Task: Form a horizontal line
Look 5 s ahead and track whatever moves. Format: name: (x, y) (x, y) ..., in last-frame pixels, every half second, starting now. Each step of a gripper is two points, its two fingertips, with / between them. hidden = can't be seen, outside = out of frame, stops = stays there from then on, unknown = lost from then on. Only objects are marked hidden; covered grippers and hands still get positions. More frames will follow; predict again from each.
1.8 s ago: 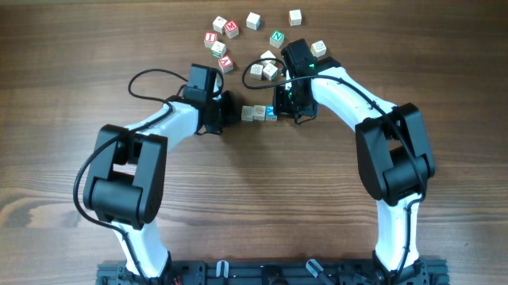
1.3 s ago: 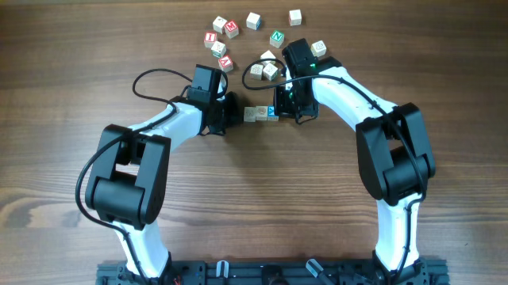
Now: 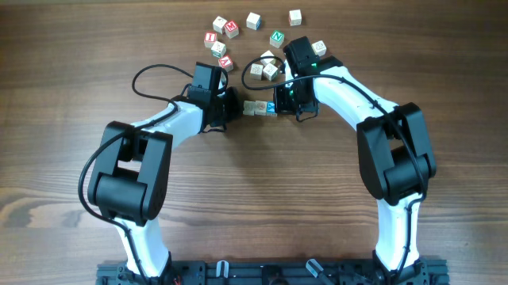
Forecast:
robot's left gripper: (242, 108)/(242, 108) (242, 110)/(242, 110) (242, 112)/(242, 112) (242, 112)/(242, 112) (229, 110)/(229, 110) (206, 107)/(206, 107) (199, 108)/(200, 108) (199, 108)/(200, 108) (199, 108)/(200, 108) (200, 108)/(200, 108) (221, 110)/(221, 110)
robot's right gripper: (280, 110)/(280, 110) (280, 110)/(280, 110) (283, 108)/(283, 108) (284, 106)/(284, 106) (282, 77)/(282, 77) (263, 77)/(263, 77) (257, 87)/(258, 87) (256, 98)/(256, 98) (257, 100)/(257, 100) (257, 97)/(257, 97) (290, 92)/(290, 92)

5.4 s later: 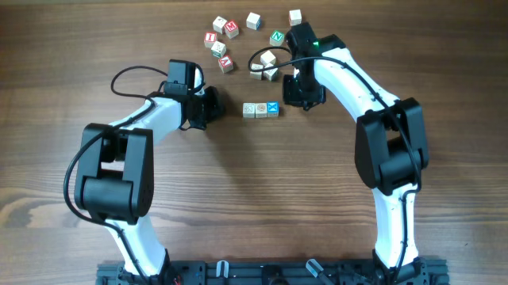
robot's left gripper: (225, 110)/(225, 110) (234, 111)/(234, 111) (239, 112)/(239, 112) (239, 112)/(239, 112) (240, 112)/(240, 112) (241, 112)/(241, 112) (241, 112)/(241, 112) stops
robot's right gripper: (297, 105)/(297, 105) (290, 111)/(290, 111) (286, 113)/(286, 113) (284, 114)/(284, 114) (282, 110)/(282, 110) (279, 112)/(279, 112) (279, 112)/(279, 112) (281, 111)/(281, 111) (286, 106)/(286, 106) (281, 95)/(281, 95) (274, 96)/(275, 96)

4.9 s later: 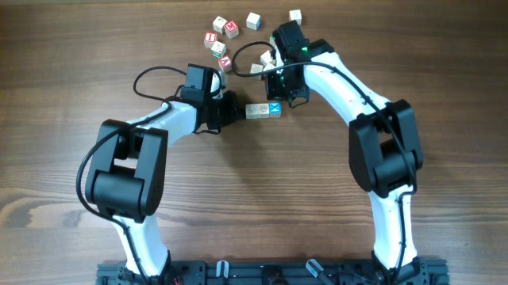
robot's left gripper: (245, 113)/(245, 113) (245, 113)/(245, 113) (245, 113)/(245, 113) (245, 113)/(245, 113) (245, 113)/(245, 113) (245, 113)/(245, 113) (244, 113)/(245, 113) (242, 114)/(242, 114) (216, 119)/(216, 119) (179, 115)/(179, 115) (136, 151)/(142, 148)
robot's right gripper: (275, 96)/(275, 96) (274, 99)/(274, 99) (275, 98)/(275, 98) (292, 103)/(292, 103) (286, 107)/(286, 107) (283, 108)/(283, 108) (286, 109)/(286, 109) (288, 108)/(288, 108) (291, 104)/(291, 104) (321, 67)/(321, 67) (385, 98)/(385, 98)

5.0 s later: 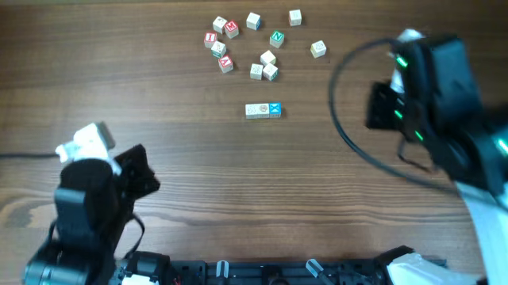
robot's left gripper: (136, 151)/(142, 148) (117, 176)/(160, 156) (117, 177)/(160, 157) (117, 177)/(160, 157) (117, 177)/(160, 157) (117, 177)/(160, 157) (117, 177)/(160, 157) (117, 177)/(160, 157) (117, 177)/(160, 157) (116, 177)/(159, 157) (109, 205)/(154, 186)
robot's right gripper: (385, 98)/(385, 98) (464, 174)/(465, 174) (475, 211)/outside (461, 207)/outside (477, 189)/outside (409, 144)/(469, 134) (388, 136)/(437, 133) (371, 144)/(413, 144) stops

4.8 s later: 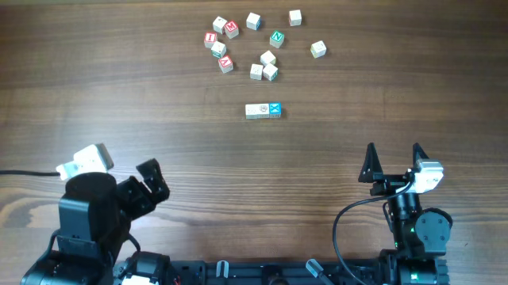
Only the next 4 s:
robot's left gripper: (112, 184)/(156, 163) (103, 194)/(146, 180) (149, 149)/(189, 151) (148, 150)/(190, 154) stops

